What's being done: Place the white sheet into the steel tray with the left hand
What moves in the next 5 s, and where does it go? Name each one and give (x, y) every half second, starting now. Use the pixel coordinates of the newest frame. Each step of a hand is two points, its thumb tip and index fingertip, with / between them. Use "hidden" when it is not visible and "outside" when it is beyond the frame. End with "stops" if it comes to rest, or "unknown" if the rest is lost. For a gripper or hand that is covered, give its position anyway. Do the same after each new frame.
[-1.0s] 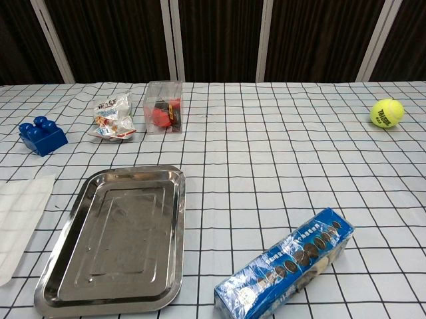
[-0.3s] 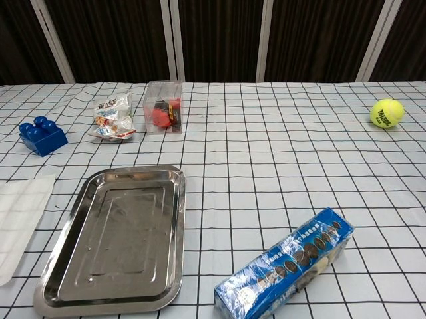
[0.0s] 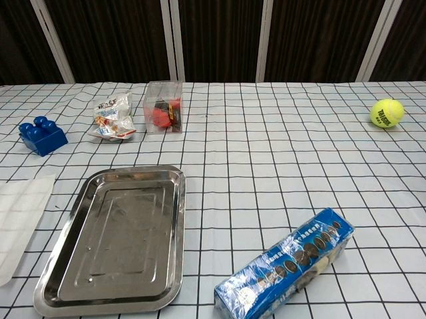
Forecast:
white paper sheet: (5, 227) (5, 227) (5, 227) (8, 209) (25, 158) (114, 167) (118, 205) (111, 226) (116, 231) (120, 240) (120, 240)
left robot hand: outside outside outside outside outside (97, 118)/(99, 114) (74, 179)/(77, 176) (61, 230)/(70, 223) (65, 255)/(79, 247) (67, 272)/(101, 245) (19, 283)/(99, 209)

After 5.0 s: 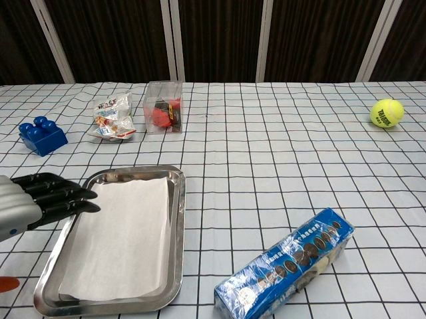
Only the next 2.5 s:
left robot hand: (19, 283)/(99, 209) (1, 307)/(93, 239) (4, 313)/(98, 248) (8, 308)/(100, 244) (11, 308)/(102, 243) (14, 303)/(103, 235)

